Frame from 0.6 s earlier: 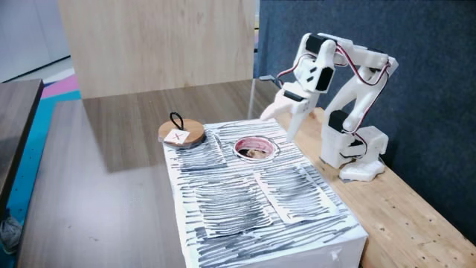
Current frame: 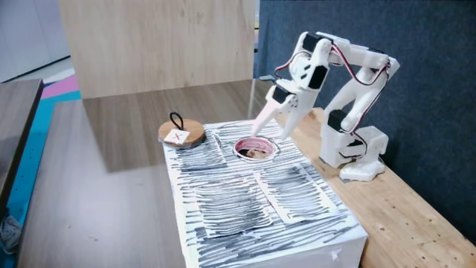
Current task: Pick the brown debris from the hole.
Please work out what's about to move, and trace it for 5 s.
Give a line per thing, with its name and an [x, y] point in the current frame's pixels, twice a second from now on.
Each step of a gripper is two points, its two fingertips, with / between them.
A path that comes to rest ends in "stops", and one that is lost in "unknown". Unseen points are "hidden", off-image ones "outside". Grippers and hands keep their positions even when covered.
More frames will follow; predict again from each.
brown debris lump: [256, 154] [256, 154] [256, 154] [256, 154] [256, 154] [256, 154] [256, 154] [259, 153] [260, 141] [251, 113] [256, 97]
gripper: [278, 142]/[260, 142] [269, 136]/[249, 132] [250, 105]/[233, 93] [258, 141]/[240, 135] [267, 151]/[250, 147] [267, 153]/[250, 149] [264, 162]/[247, 160] [266, 162]/[260, 161] [266, 161]/[265, 161] [246, 130]/[246, 130] [235, 92]/[235, 91]

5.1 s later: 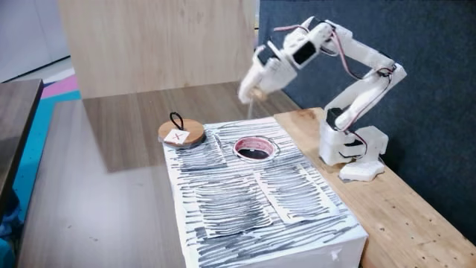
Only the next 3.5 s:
brown debris lump: [257, 95] [276, 120] [290, 141] [285, 156] [269, 206] stops
gripper: [240, 100]/[240, 100] [273, 148]/[273, 148] [276, 154]/[276, 154] [276, 155]/[269, 156] [277, 153]/[260, 154] stops

